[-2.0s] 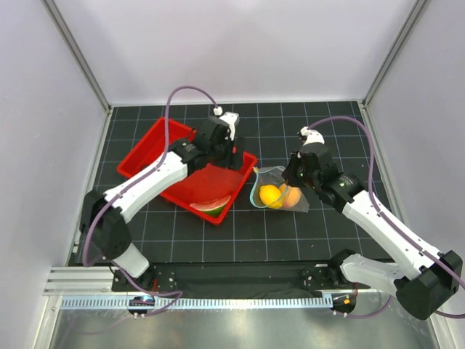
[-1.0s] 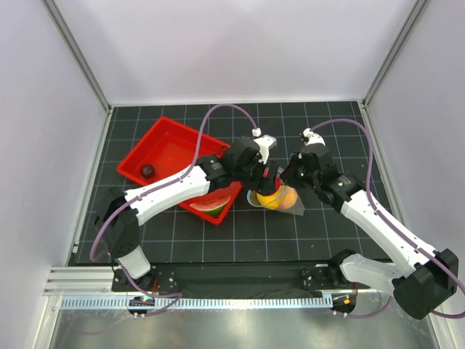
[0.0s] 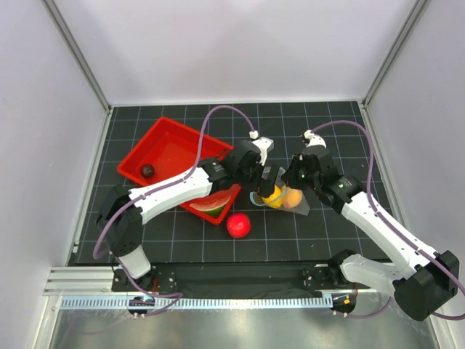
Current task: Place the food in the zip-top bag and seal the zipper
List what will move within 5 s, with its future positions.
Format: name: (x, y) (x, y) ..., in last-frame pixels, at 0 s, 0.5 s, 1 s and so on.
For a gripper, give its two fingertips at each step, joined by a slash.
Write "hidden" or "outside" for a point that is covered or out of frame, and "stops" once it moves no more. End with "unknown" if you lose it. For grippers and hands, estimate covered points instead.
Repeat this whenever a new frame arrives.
red apple: (238, 225) (219, 259) (197, 271) (187, 276) stops
small dark plum: (147, 171) (147, 171) hidden (148, 171) (149, 171) (187, 177) (223, 176) (239, 172) stops
left gripper: (251, 191)/(267, 196) (217, 182)/(232, 184) (169, 165)/(187, 163) (153, 160)/(169, 159) (144, 171)/(159, 168) (179, 174)/(195, 174) (197, 199)/(212, 201) (193, 233)/(208, 238) (184, 264)/(200, 274) (184, 272)/(200, 284) (186, 272)/(204, 285)

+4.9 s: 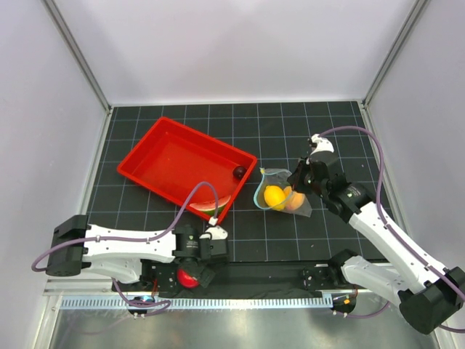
clear zip-top bag: (281, 192) (283, 195) (280, 197) (270, 201) (270, 206) (279, 199) (272, 201) (265, 207) (270, 207) (274, 203) (276, 200)
red apple: (190, 274) (191, 275) hidden (257, 193) (268, 193) (270, 196) (262, 190) (260, 191) (268, 198) (268, 200) (260, 207)
yellow lemon: (275, 198) (276, 200) (274, 203) (264, 208) (261, 212) (274, 204) (265, 205) (255, 211) (260, 212) (267, 204) (269, 196)
orange peach: (294, 198) (295, 201) (291, 203) (277, 206) (280, 207) (289, 201) (282, 204) (276, 209) (280, 208) (285, 206) (288, 204)
left gripper: (186, 272)/(203, 286) (193, 267)/(211, 278) (227, 240)/(242, 246) (244, 210)/(257, 214) (255, 209)/(269, 213) (258, 210)/(271, 214) (249, 208)/(262, 212) (245, 208)/(258, 212) (255, 214)/(267, 218) (258, 212)/(272, 217) (253, 207)/(270, 213)
right gripper: (288, 182)/(291, 185) (289, 184)/(291, 187) (285, 185)/(287, 188) (276, 186)/(278, 189) (278, 193)/(281, 196) (279, 185)/(282, 188) (274, 183)/(276, 186) (272, 187)/(274, 190) (278, 188)/(280, 191) stops

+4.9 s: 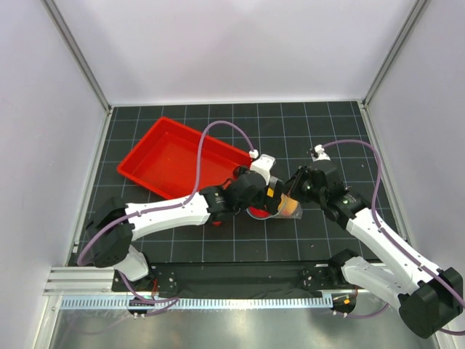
clear zip-top bag: (276, 200) (277, 199) (277, 198) (282, 199) (282, 199) (282, 199) (281, 195) (282, 193) (284, 199) (288, 197) (288, 197)
red apple: (259, 207) (263, 207) (263, 207) (269, 208) (270, 207) (272, 206) (273, 198) (283, 188) (286, 190) (282, 196) (280, 198)
yellow lemon: (270, 196) (267, 196) (267, 196) (275, 196) (276, 194) (276, 192) (272, 187) (273, 185) (276, 192) (282, 189) (281, 190)
orange peach: (288, 204) (288, 204) (288, 204) (296, 204) (297, 204) (296, 205) (291, 204) (289, 205) (291, 211) (296, 209) (296, 209)
left gripper: (255, 207)/(272, 213) (240, 212)/(255, 216) (237, 216)/(246, 217) (246, 211)/(254, 210) (252, 210)/(257, 209) (254, 209)/(258, 208) (257, 203)/(261, 201) (258, 196)/(262, 195) (254, 202)/(258, 201) (233, 187)/(247, 189) (225, 171)/(239, 175)
right gripper: (281, 188)/(283, 190) (280, 188)/(282, 190) (280, 187)/(283, 190) (282, 187)/(284, 190) (283, 187)/(285, 190) (283, 187)/(285, 190) (287, 187)/(289, 190) (297, 181)/(299, 184) (301, 183)/(303, 186) (302, 188)/(304, 191) (302, 188)/(304, 191)

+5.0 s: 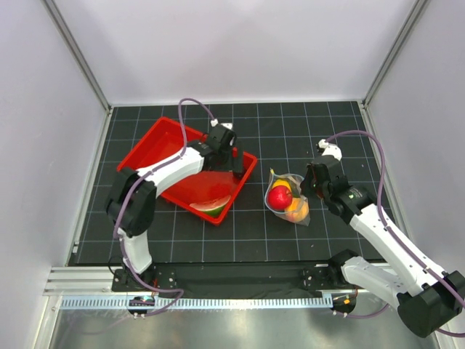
clear zip-top bag: (288, 197) (288, 197) (288, 197) (288, 197) (288, 197) (288, 197) (288, 197) (288, 198) (271, 208) (255, 218) (251, 219)
red apple: (280, 198) (280, 198) (280, 198) (280, 198) (280, 198) (278, 199) (279, 199) (278, 201) (266, 204) (255, 208) (253, 211)
small dark plum: (239, 172) (237, 172) hidden hidden hidden (294, 198) (294, 196) (294, 197) hidden hidden hidden
yellow lemon: (281, 190) (281, 190) (281, 190) (282, 190) hidden (283, 188) (282, 188) (282, 189) (275, 204) (269, 217) (267, 218)
orange peach: (296, 209) (296, 209) (296, 209) (297, 209) (298, 209) (298, 209) (298, 209) (299, 209) (274, 221) (250, 233) (247, 235)
left gripper: (225, 171)/(239, 175) (229, 172)/(240, 173) (227, 166)/(238, 166) (257, 187)/(268, 188) (281, 202)/(291, 203) (275, 198)/(290, 204) (256, 183)/(270, 187) (263, 191)/(270, 192) (259, 190)/(264, 191) (254, 189)/(259, 190) (255, 191)/(260, 192)
right gripper: (302, 188)/(304, 191) (302, 188)/(304, 191) (300, 187)/(302, 190) (299, 186)/(301, 190) (299, 187)/(301, 190) (300, 188)/(302, 191) (300, 187)/(302, 191) (297, 186)/(300, 190) (273, 199)/(276, 202) (251, 209)/(255, 213) (258, 199)/(265, 211)

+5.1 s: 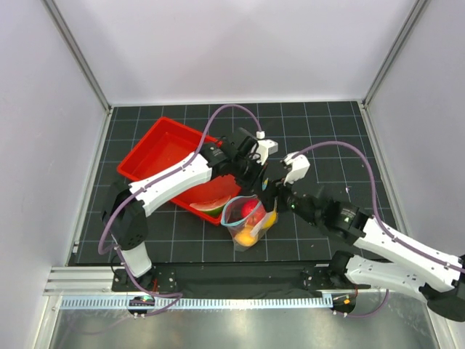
clear zip-top bag: (250, 220) (251, 217) (257, 217) (258, 218) (260, 218) (261, 217) (262, 217) (262, 217) (263, 217) (266, 217) (261, 220)
red apple: (253, 212) (253, 211) (260, 212) (262, 214) (263, 216) (265, 215) (267, 214) (267, 214) (268, 215) (270, 215) (265, 216)
yellow lemon: (267, 218) (268, 219) (275, 216) (278, 214) (281, 215) (283, 217) (285, 219) (285, 219) (285, 220) (287, 220) (281, 218)
orange peach: (246, 236) (245, 235) (251, 232) (254, 232) (256, 232) stops
left gripper: (256, 192)/(260, 193) (255, 194)/(259, 195) (259, 196)/(264, 196) (260, 200)/(265, 200) (259, 202)/(265, 202) (253, 198)/(266, 200) (259, 188)/(272, 191) (270, 190)/(280, 192) (274, 192)/(279, 193) (274, 195)/(278, 195) (271, 195)/(276, 196)
right gripper: (260, 196)/(267, 210) (280, 187)/(292, 201) (276, 190)/(290, 207) (275, 195)/(286, 207) (277, 195)/(279, 198) (280, 194)/(282, 196) stops

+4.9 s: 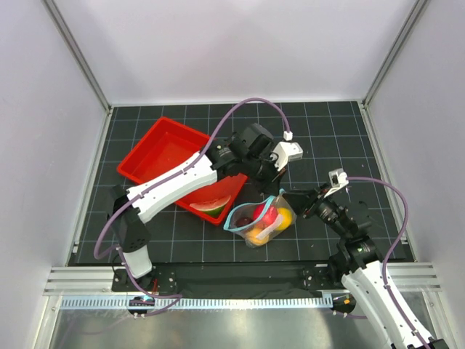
clear zip-top bag: (262, 220) (259, 220) (257, 220) (263, 217) (272, 213) (281, 206) (283, 205) (269, 202) (253, 198) stops
red apple: (265, 216) (262, 216) (261, 216) (264, 212) (273, 207) (283, 201) (286, 200) (270, 197) (254, 193) stops
yellow lemon: (281, 218) (280, 217) (280, 215) (283, 222) (289, 220) (294, 213) (296, 210) (281, 205) (266, 200) stops
orange peach: (257, 235) (255, 233) (254, 232) (257, 231) (262, 226) (266, 217) (269, 217) (257, 216) (248, 216) stops
left gripper: (272, 195)/(276, 196) (268, 198)/(272, 199) (267, 199)/(272, 200) (268, 196)/(272, 197) (266, 195)/(271, 196) (255, 199)/(260, 199) (246, 203)/(252, 204) (232, 207)/(238, 206) (211, 213)/(221, 206) (198, 220)/(210, 205) (198, 228)/(206, 212)
right gripper: (283, 193)/(286, 196) (278, 196)/(280, 198) (275, 197)/(278, 200) (281, 195)/(283, 198) (295, 190)/(297, 193) (310, 187)/(312, 189) (311, 184)/(313, 187) (292, 175)/(294, 179) (274, 163)/(279, 172) (283, 168)/(291, 184) (288, 192)/(294, 207)

